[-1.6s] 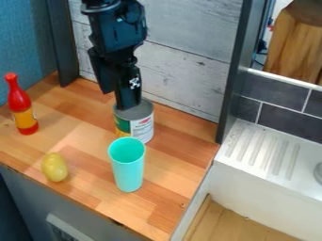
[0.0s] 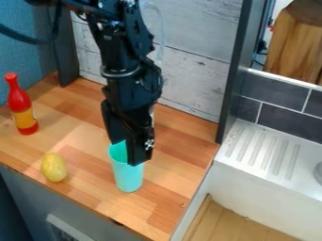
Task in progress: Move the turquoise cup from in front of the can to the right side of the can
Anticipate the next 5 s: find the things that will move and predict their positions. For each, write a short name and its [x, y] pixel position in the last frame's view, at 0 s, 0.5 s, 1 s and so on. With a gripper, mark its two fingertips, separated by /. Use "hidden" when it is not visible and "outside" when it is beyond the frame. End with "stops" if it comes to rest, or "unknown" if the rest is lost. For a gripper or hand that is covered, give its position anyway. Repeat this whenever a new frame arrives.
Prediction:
turquoise cup: [127, 164] [127, 164] [127, 164] [124, 162] [143, 141] [165, 121] [173, 126] [180, 131] [182, 134] stops
black robot gripper: [119, 142]/[139, 163] [123, 153]/[143, 175] [131, 165]/[149, 186] [129, 170]/[137, 179] [148, 148]/[152, 153] [168, 125]/[172, 130] [175, 131]/[179, 136] [183, 137]/[186, 142] [185, 130]/[196, 143] [167, 108]/[183, 127] [131, 86]/[147, 106]

